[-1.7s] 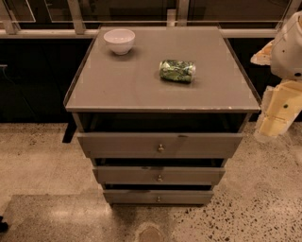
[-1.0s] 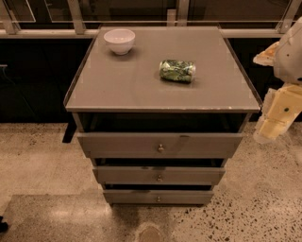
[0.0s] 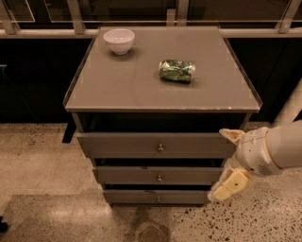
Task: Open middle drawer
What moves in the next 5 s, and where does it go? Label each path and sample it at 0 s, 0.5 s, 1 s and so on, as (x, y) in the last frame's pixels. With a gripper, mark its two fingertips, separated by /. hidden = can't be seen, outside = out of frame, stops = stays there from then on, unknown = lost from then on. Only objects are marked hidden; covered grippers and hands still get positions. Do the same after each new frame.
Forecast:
robot gripper: (220, 131)/(210, 198) (216, 134)/(205, 187) (211, 144)/(205, 172) (205, 158)/(204, 165) (201, 174)/(200, 178) (197, 184)/(196, 187) (198, 183)/(197, 186) (199, 182)/(197, 184) (197, 180)/(195, 182) (195, 173)/(194, 175) (194, 164)/(193, 166)

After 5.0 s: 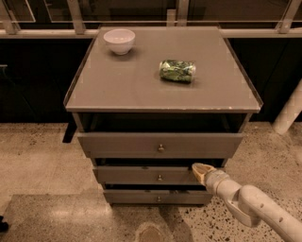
gray drawer with metal knob: (159, 173) (159, 173) (159, 173) (159, 173) (159, 173) (159, 174) (159, 177) (159, 179) (159, 182) stops
robot gripper: (194, 164)/(193, 166) (194, 163)/(192, 165) (193, 161)/(192, 163) (194, 161)/(192, 163) (195, 161)/(193, 163) (191, 163)/(189, 165) (187, 166)/(185, 169) (187, 167)/(185, 170) (188, 166)/(187, 168) (187, 170)/(186, 173) (186, 175)/(185, 177)

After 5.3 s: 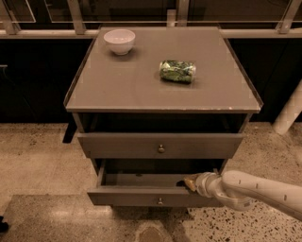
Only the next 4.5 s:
gray drawer with metal knob: (159, 184) (159, 187) (159, 189) (159, 194) (159, 198) stops
robot gripper: (185, 178)/(184, 180) (188, 183)/(186, 185) (188, 186)/(186, 188) (185, 194)/(184, 196) (184, 199)/(183, 201) (188, 189)/(187, 192) (193, 181)/(191, 183) (196, 180)/(189, 186) (206, 176)/(182, 194) (212, 173)/(177, 199)

